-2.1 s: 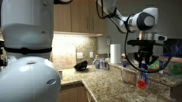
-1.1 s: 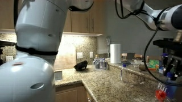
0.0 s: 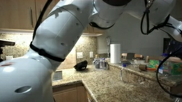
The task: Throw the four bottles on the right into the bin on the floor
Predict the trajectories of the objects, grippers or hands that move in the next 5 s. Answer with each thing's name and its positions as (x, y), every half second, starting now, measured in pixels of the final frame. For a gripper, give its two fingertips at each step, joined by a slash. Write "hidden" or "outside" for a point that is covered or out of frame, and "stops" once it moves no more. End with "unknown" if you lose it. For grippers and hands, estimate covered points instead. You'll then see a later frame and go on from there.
gripper: outside outside outside outside outside outside outside outside outside outside/(167, 82) (181, 87)/(160, 81)

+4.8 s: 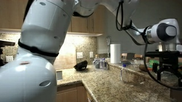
clear plastic bottle with blue cap: (125, 74) (125, 74) (125, 74) (125, 74) (125, 74) (125, 74) (125, 74) (125, 74) (125, 74) (127, 74) (136, 77)
gripper: (180, 86)/(160, 81) (171, 82)/(154, 77) (141, 61)/(130, 62) (132, 58)/(122, 59) (132, 60)/(122, 60) (127, 62)/(118, 62) (130, 63)/(120, 62) (129, 67)/(120, 66) (127, 66)/(122, 66) (126, 66)/(123, 66) (140, 64)/(136, 64)

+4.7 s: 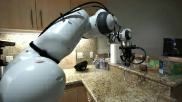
clear plastic bottle with blue cap: (128, 74) (143, 80) (159, 87) hidden hidden hidden hidden hidden hidden hidden hidden
gripper: (129, 66)/(126, 66) (152, 66)/(146, 66) (169, 78)/(162, 77) (167, 74)/(161, 73) (181, 89)/(173, 86) outside outside outside outside outside outside

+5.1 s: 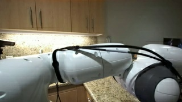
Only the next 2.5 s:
gripper: outside outside outside outside outside/(171, 74) (171, 80)/(159, 74)

